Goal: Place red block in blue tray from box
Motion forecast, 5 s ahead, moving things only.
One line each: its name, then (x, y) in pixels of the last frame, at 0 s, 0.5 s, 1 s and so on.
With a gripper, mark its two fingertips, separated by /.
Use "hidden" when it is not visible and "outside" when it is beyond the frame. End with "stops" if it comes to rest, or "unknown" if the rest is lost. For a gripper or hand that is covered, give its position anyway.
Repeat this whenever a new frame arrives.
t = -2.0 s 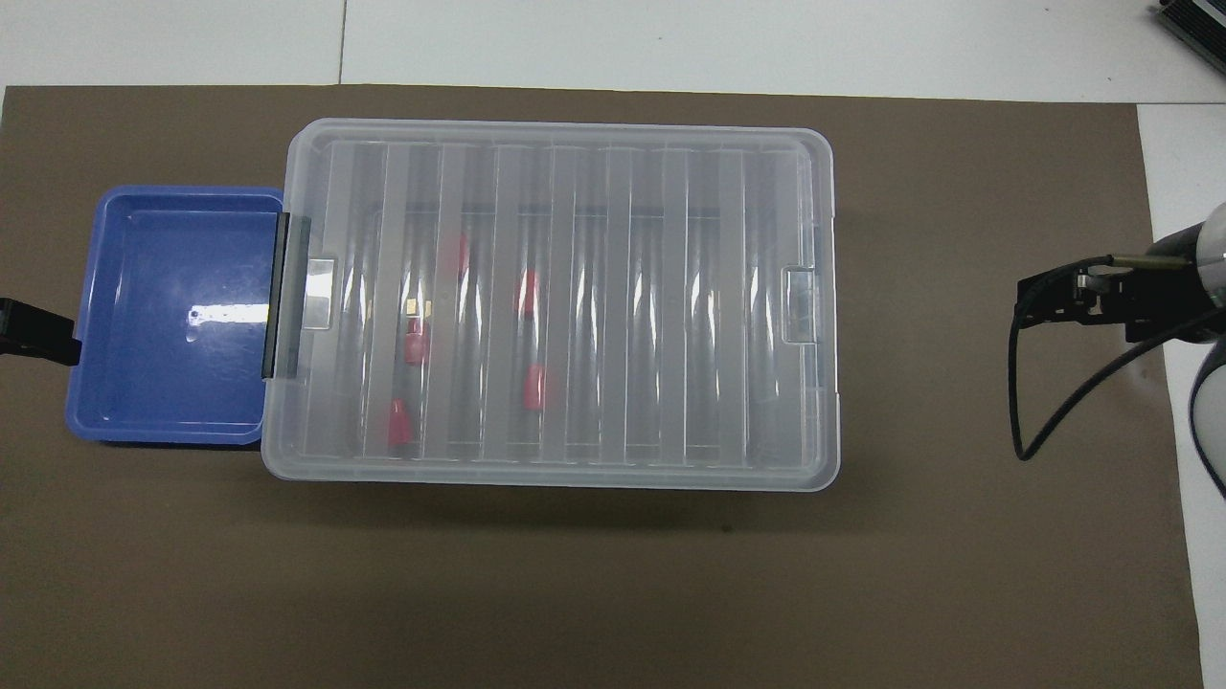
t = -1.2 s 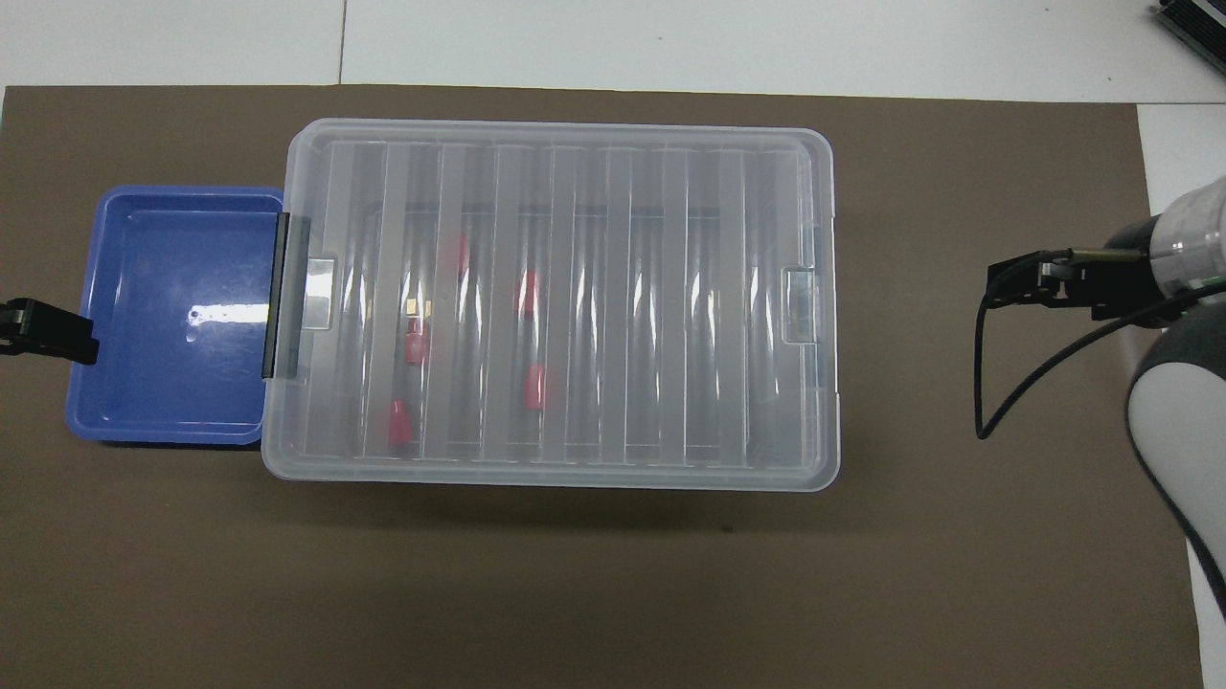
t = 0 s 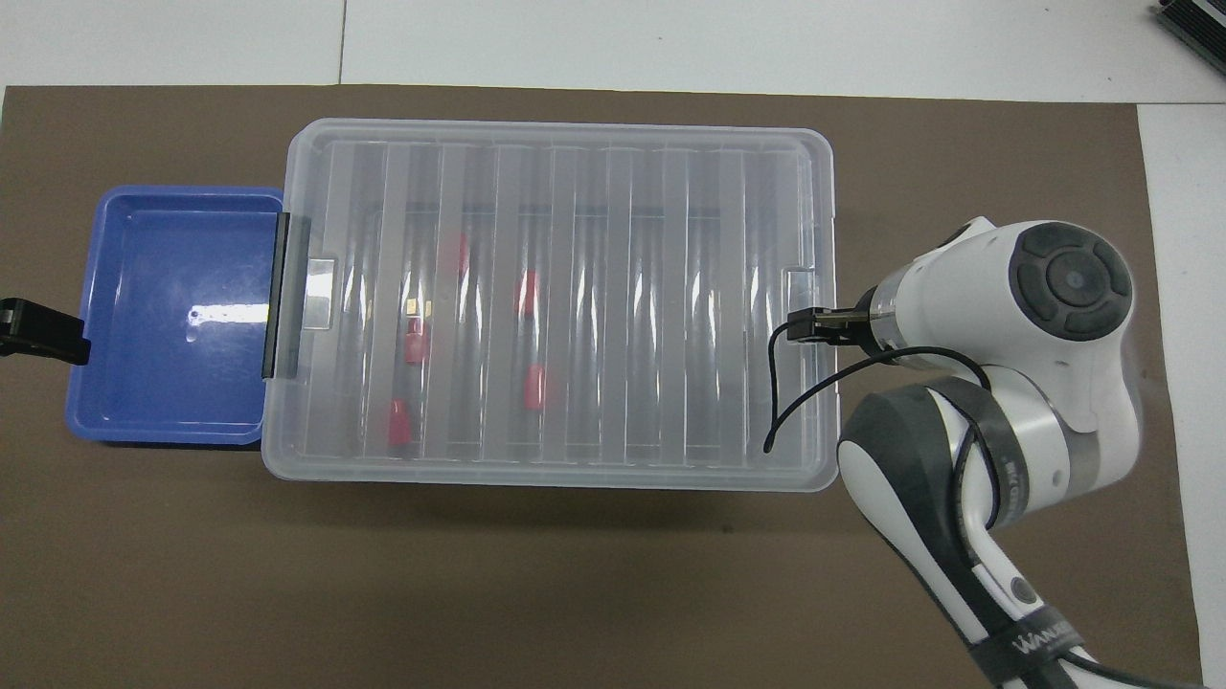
clear plastic lid: (556, 302) (596, 304) (676, 306) (746, 308) (758, 308) (771, 308) stops
red block: (420, 343) (420, 343) (420, 343) (420, 343) (420, 343) (420, 343) (420, 343) (383, 332) (300, 304) (130, 284) (121, 294)
robot's left gripper: (74, 351)/outside (74, 351)/outside (102, 345)/outside (331, 280)/(243, 318) (408, 272)/(338, 304) (445, 320)/(380, 343) (440, 338)/(387, 350) (417, 340)/(393, 346) (344, 300)/(312, 312) (111, 274)/(77, 280) (152, 304)/(122, 306)
robot's right gripper: (883, 337)/(805, 332) (949, 338)/(871, 337) (1039, 335)/(960, 342) (1081, 333)/(1004, 347) (1095, 333)/(1018, 347) (1104, 334)/(1027, 347) (1111, 334)/(1033, 346) (1101, 333)/(1018, 333) (1055, 341)/(964, 327) (1107, 321)/(1005, 300) (1118, 327)/(1016, 304)

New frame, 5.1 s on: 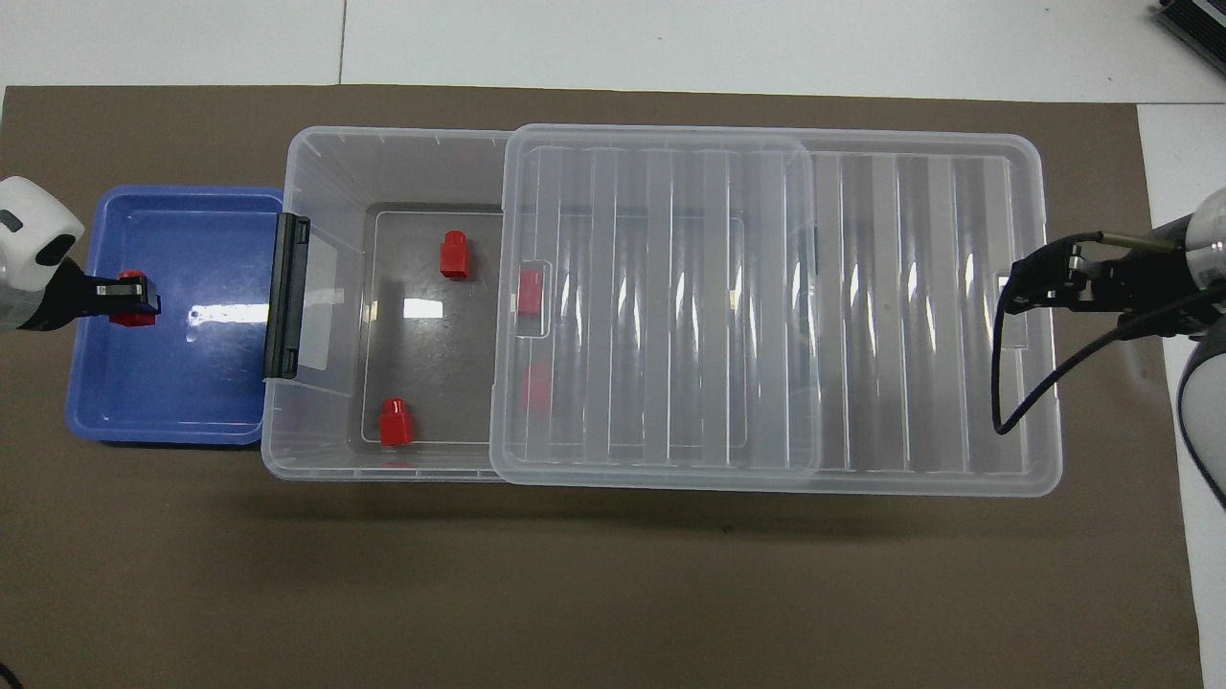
clear plastic lid: (774, 308) (774, 308) (774, 308) (774, 308) (774, 308) (774, 308) (774, 308) (755, 308) (647, 304) (596, 304) (559, 302)
red block: (132, 299) (164, 314) (175, 317) (180, 320) stops
robot's left gripper: (161, 311)/(133, 312) (184, 320)/(159, 319) (187, 320)/(162, 319) (194, 327)/(169, 326) (210, 330)/(143, 327) (76, 308)/outside (72, 331)/outside (79, 383)/outside (118, 374)/(6, 372) stops
robot's right gripper: (1121, 327)/(1020, 303) (1123, 327)/(1021, 303) (1113, 327)/(1026, 306) (1128, 301)/(1123, 299) (1165, 315)/(1164, 315) (1138, 332)/(1137, 332) (1081, 322)/(1080, 322) (1024, 324)/(1023, 324) (926, 328)/(925, 328) (867, 340)/(867, 340) (847, 345)/(847, 346)

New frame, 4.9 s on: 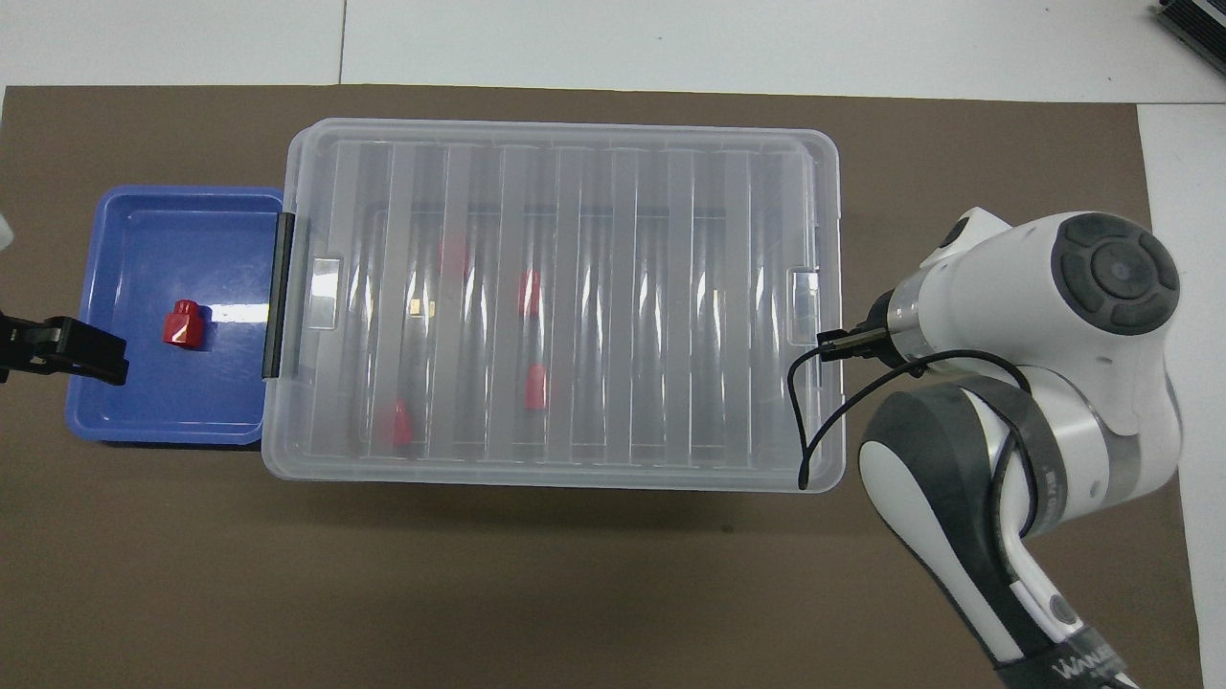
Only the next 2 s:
robot's right gripper: (847, 346)/(847, 346) (876, 336)/(875, 336) (989, 326)/(968, 324) (1110, 319)/(1018, 301) (1142, 325)/(1038, 304)

